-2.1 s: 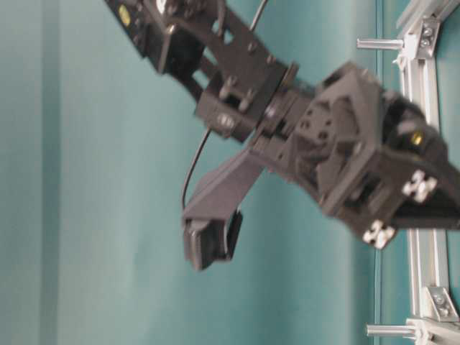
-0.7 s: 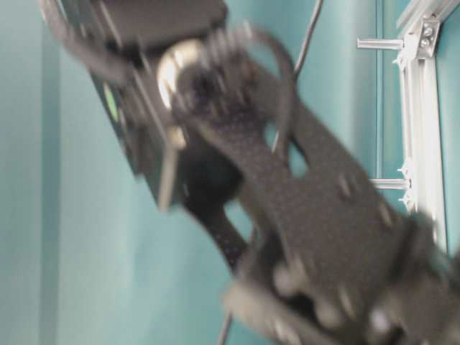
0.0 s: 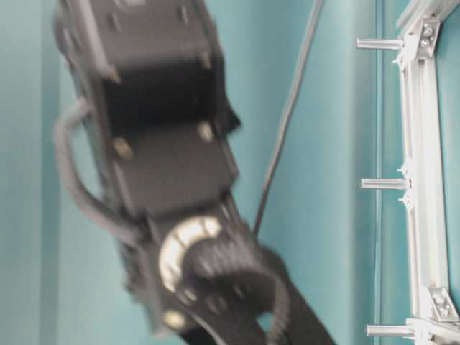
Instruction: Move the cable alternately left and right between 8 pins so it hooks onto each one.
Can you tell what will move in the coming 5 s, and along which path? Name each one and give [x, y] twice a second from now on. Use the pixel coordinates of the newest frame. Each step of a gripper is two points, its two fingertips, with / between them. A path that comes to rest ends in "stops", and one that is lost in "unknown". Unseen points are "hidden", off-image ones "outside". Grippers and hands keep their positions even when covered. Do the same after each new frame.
robot's right gripper: outside outside outside outside outside/[420, 333] outside outside outside outside outside outside

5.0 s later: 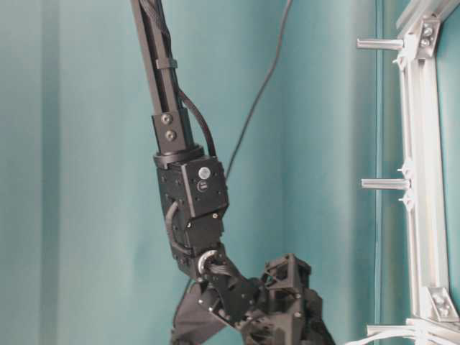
white cable: [399, 334] [391, 327] [388, 318] [401, 301] [410, 283] [403, 257] [406, 255] [406, 257] [402, 256] [406, 234] [383, 197]
robot's right gripper: outside outside/[375, 330] [363, 321]/[361, 303] [389, 282]/[389, 265] [409, 244]/[408, 227] [404, 198]/[402, 183] [407, 198]/[407, 185] [410, 192]/[410, 180] [402, 214]/[404, 203] [428, 138]/[425, 128] [363, 73]/[359, 64]

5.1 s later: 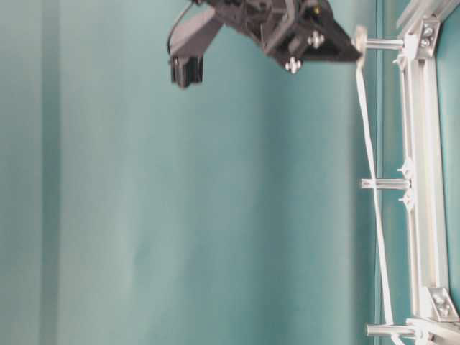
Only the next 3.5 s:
white cable: [375, 188] [385, 175] [390, 173] [395, 174] [400, 175] stops
robot's right gripper: [357, 55]/[354, 46] [350, 28]/[345, 19] [343, 37]/[337, 30] [375, 27]/[370, 20] [390, 17]/[388, 8] [387, 23]/[390, 10] [385, 32]/[392, 5] [359, 37]/outside

